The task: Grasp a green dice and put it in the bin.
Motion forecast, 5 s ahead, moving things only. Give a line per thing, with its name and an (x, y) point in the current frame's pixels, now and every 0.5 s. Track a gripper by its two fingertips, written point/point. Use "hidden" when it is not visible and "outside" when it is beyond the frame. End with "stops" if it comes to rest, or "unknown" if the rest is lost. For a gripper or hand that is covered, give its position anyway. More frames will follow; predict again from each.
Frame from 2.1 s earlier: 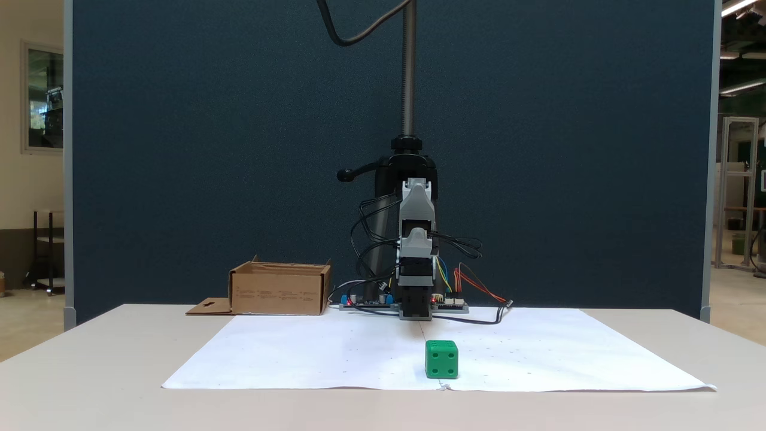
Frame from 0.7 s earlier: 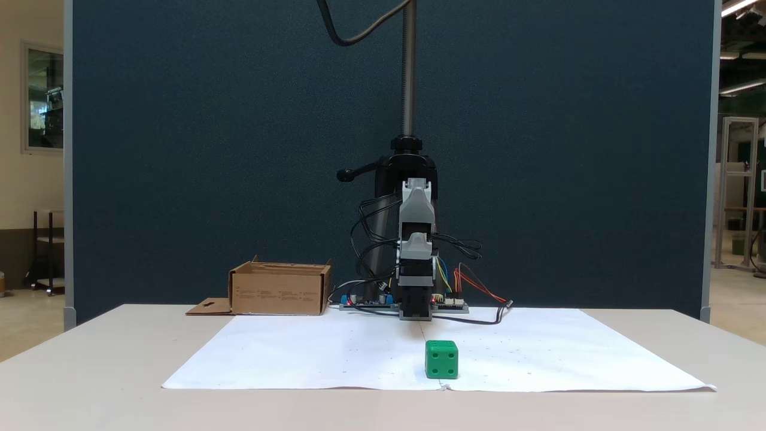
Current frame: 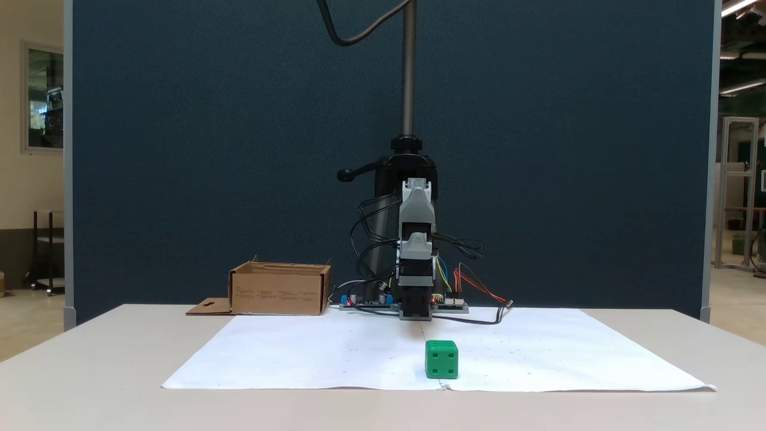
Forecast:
gray robot gripper: (418, 192)/(418, 235) (418, 202)/(417, 249) (415, 155)/(416, 205) (415, 147)/(416, 189) (417, 182)/(418, 211) (416, 200)/(417, 223) (424, 217)/(426, 236) (434, 234)/(438, 249) (439, 254)/(442, 265) (439, 277)/(442, 283) (440, 300)/(441, 301)

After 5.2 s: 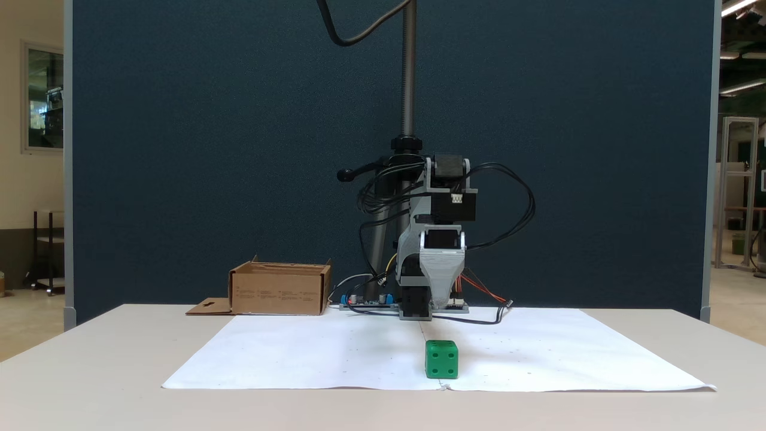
gray robot gripper: (440, 309)/(440, 308) (438, 316)/(439, 314) (435, 323)/(437, 321) (433, 329)/(436, 327) (434, 350)/(436, 344) (437, 363)/(438, 356) (439, 371)/(440, 363) (439, 380)/(439, 370) (436, 384)/(437, 372) (434, 380)/(436, 371) (429, 377)/(430, 370)

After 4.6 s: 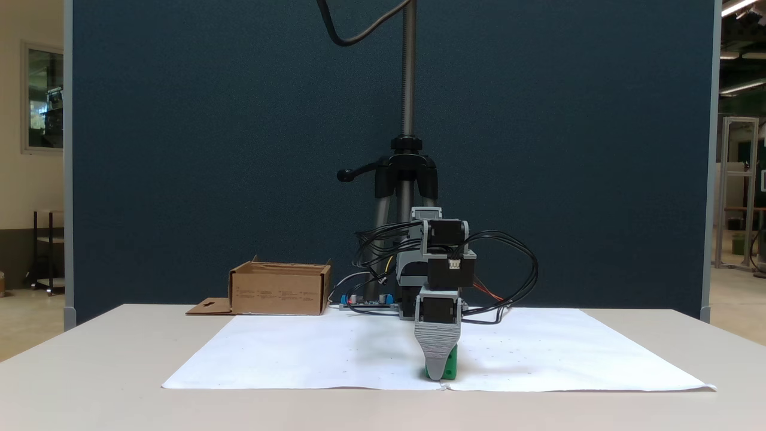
green dice: (440, 360) (434, 359) (400, 275) (333, 232) (285, 224) (275, 235) (280, 253) hidden hidden hidden hidden
gray robot gripper: (434, 378)/(436, 371) (427, 377)/(429, 370) (388, 288)/(400, 284) (315, 240)/(340, 242) (266, 229)/(296, 236) (258, 240)/(287, 246) (261, 260)/(293, 263) (254, 259)/(292, 264) (242, 238)/(283, 254) (333, 229)/(356, 248) (380, 247)/(392, 264)

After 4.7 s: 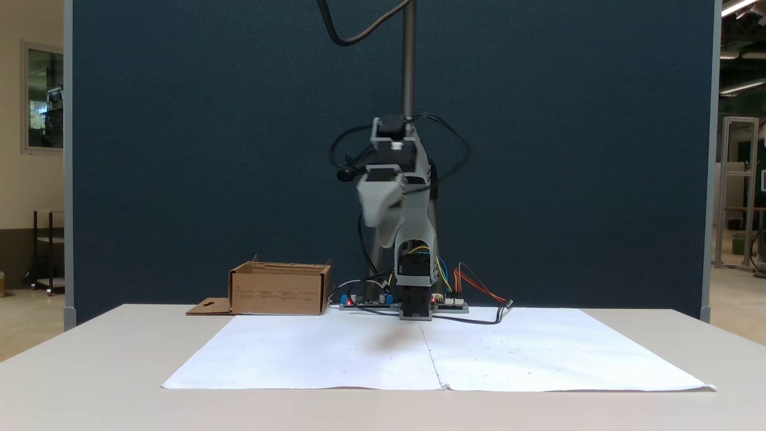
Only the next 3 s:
gray robot gripper: (370, 225)/(385, 245) (387, 261)/(397, 277) (403, 298)/(408, 308) (420, 334)/(419, 339) (424, 316)/(423, 317) (423, 204)/(423, 241) (425, 184)/(425, 229)

